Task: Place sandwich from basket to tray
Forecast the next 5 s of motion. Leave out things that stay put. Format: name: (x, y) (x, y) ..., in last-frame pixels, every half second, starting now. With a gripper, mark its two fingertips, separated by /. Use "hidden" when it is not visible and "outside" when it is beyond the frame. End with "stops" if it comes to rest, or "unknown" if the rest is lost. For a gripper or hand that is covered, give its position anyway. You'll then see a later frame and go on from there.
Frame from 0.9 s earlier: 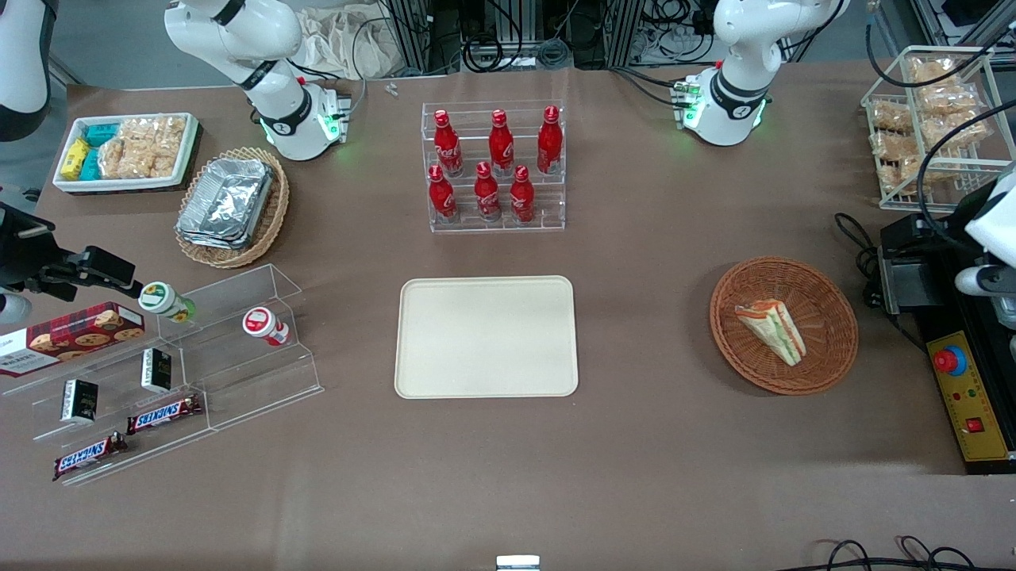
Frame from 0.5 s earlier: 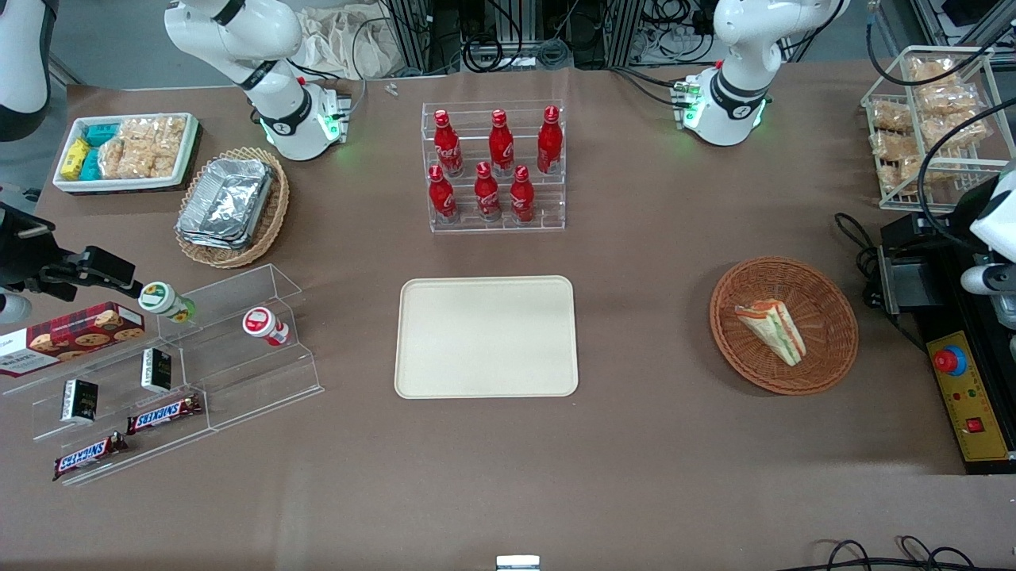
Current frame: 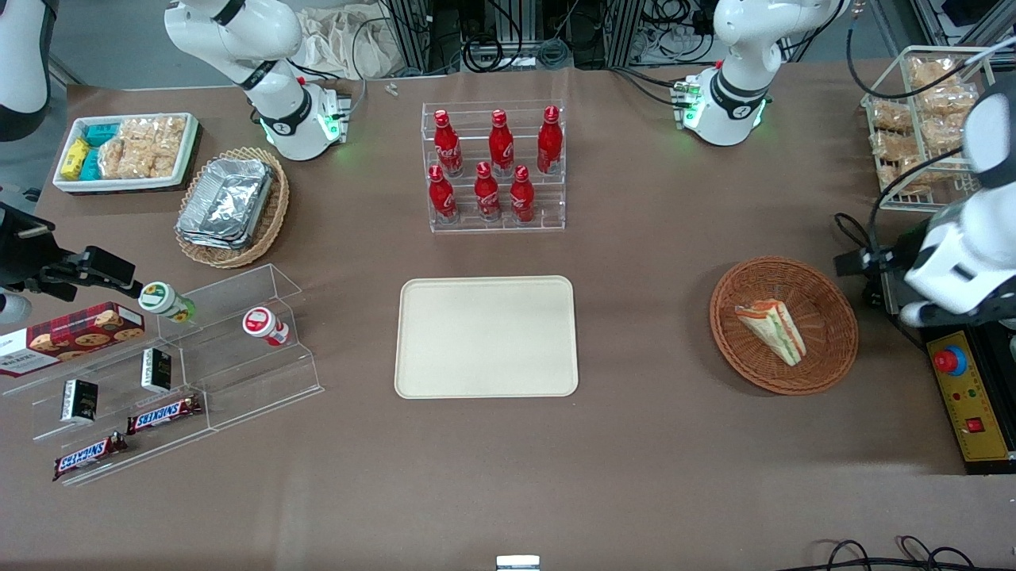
wrapped triangular sandwich: (773, 330) (773, 330) (773, 330) (774, 326) (804, 300) (754, 275) (644, 282) (558, 316) (554, 327) stops
gripper: (838, 273)/(897, 266) (782, 315)/(827, 302) (763, 331)/(800, 315) (764, 331)/(787, 321) (797, 301)/(811, 295) (785, 266)/(795, 264) (628, 273)/(636, 273) (557, 303)/(565, 304) (549, 323)/(556, 323) (541, 326)/(562, 327) (590, 310)/(641, 307)

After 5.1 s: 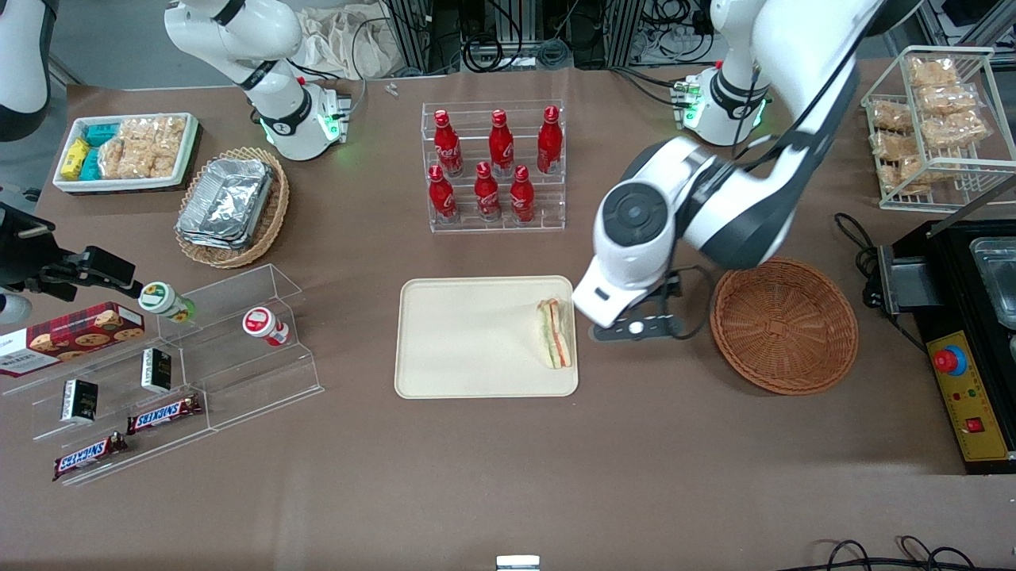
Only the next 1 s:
gripper: (606, 306)/(658, 301) (670, 285)/(726, 272) (740, 287)/(802, 274)

